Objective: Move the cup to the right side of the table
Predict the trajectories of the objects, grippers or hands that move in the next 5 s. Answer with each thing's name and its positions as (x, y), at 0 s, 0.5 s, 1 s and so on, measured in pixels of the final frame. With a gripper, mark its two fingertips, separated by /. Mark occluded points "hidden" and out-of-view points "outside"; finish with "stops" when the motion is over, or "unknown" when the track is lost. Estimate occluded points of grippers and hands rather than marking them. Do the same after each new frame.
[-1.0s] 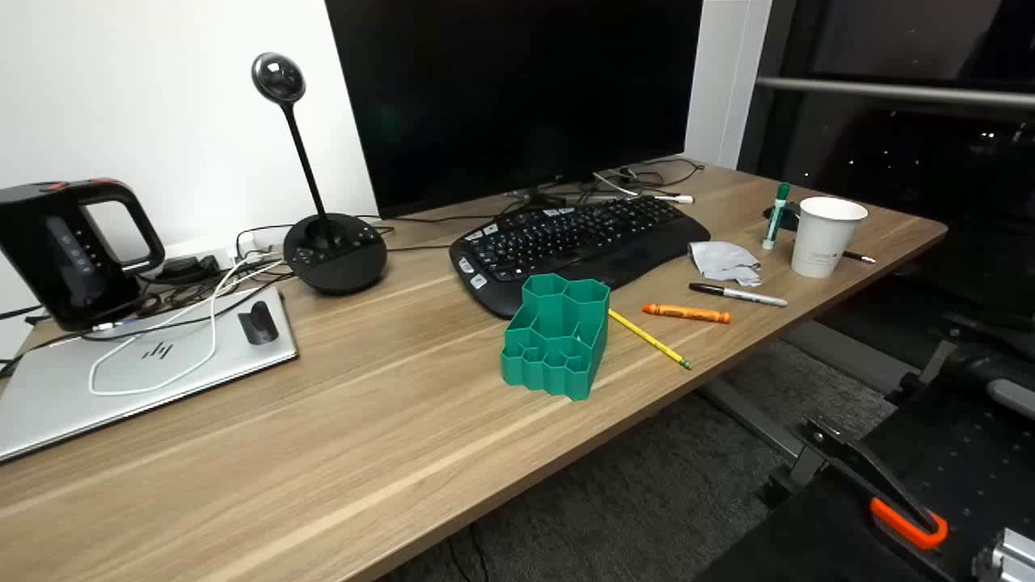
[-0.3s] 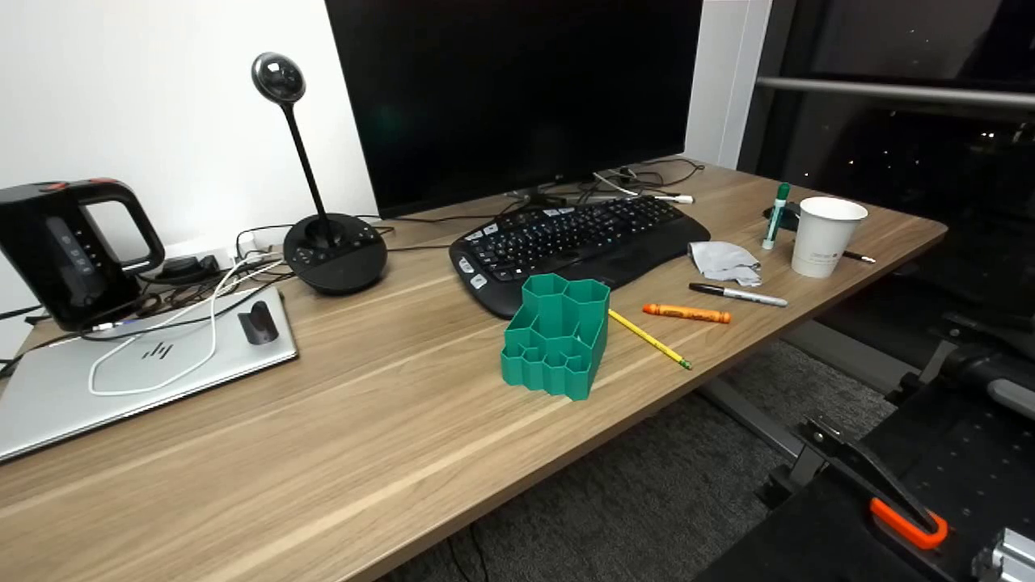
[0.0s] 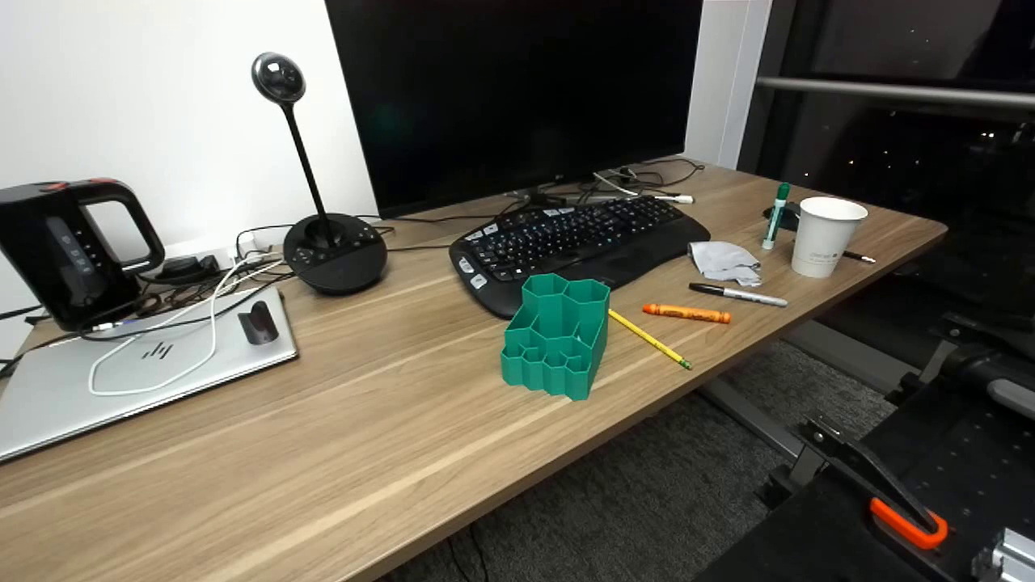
white paper cup: (826, 236) (826, 236) (826, 236) (826, 236) (826, 236) (828, 236) (849, 228) (870, 221) (888, 213) (895, 205) (902, 198)
gripper: outside outside outside (965, 77)/(907, 90) (854, 144)/(800, 150) (820, 194)/(769, 202) (822, 224)/(780, 231) (826, 231)/(813, 233) (887, 184)/(884, 184) (975, 158)/(972, 159) (930, 183)/(927, 183)

